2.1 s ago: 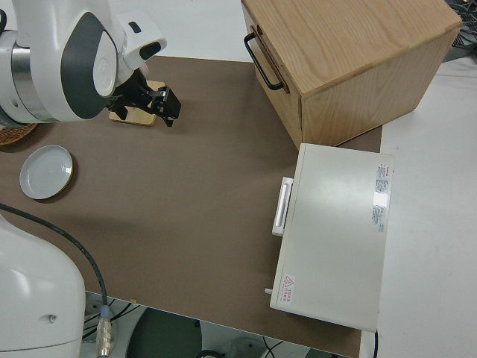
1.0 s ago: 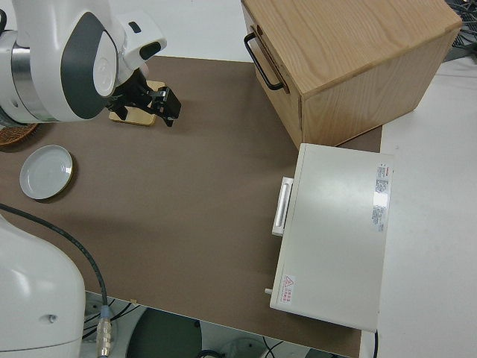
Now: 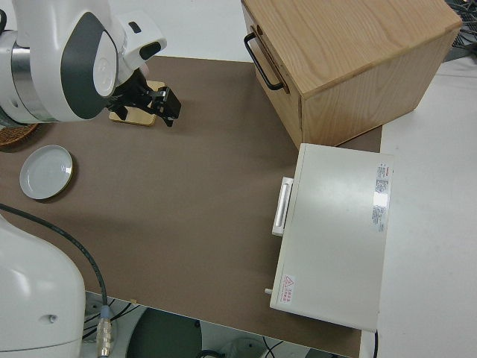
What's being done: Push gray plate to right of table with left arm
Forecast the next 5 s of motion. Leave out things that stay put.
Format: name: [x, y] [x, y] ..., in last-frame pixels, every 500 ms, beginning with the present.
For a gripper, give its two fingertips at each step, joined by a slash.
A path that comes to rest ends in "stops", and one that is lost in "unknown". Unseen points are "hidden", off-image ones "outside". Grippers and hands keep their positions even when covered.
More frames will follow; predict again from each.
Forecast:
gray plate: [46, 172] [46, 172] [46, 172] [46, 172] [46, 172] [46, 172] [46, 172] [46, 172] [47, 172] [49, 173] [60, 174]
left gripper: outside outside outside outside [19, 169]/[12, 171] [23, 171]/[15, 172] [28, 174]/[18, 175] [32, 177]/[22, 177] [29, 176]/[23, 176] [30, 176]/[27, 176] [41, 178]/[38, 178]

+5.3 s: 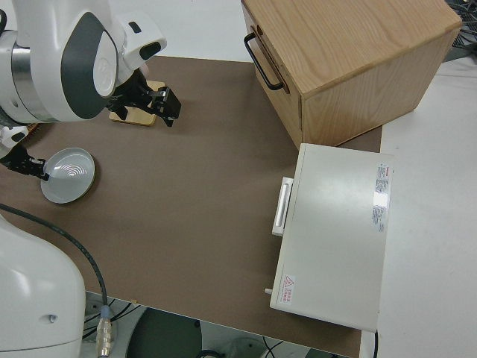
gray plate: [68, 175] [80, 178] [93, 181] [109, 187] [121, 192] [134, 197] [141, 199] [148, 200] [154, 202] stops
left gripper: [48, 179]/[45, 179] [60, 182]/[57, 182] [72, 186]/[69, 186] [86, 193]/[83, 193] [98, 197]/[96, 197] [110, 201]/[108, 201] [120, 202]/[114, 203] [129, 202]/[120, 205] [139, 203]/[126, 207] [117, 192]/[105, 195] [86, 178]/[76, 180]

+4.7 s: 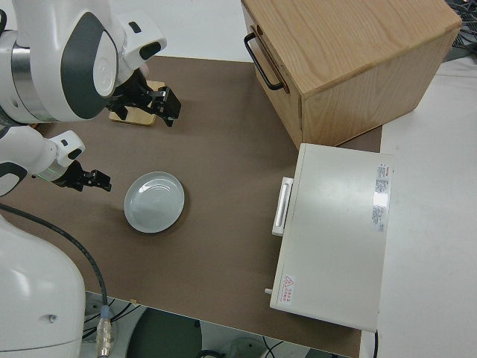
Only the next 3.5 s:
left gripper: [110, 189]/[98, 192] [74, 172]/[64, 175] [41, 157]/[31, 158] [19, 146]/[10, 147] outside outside outside outside

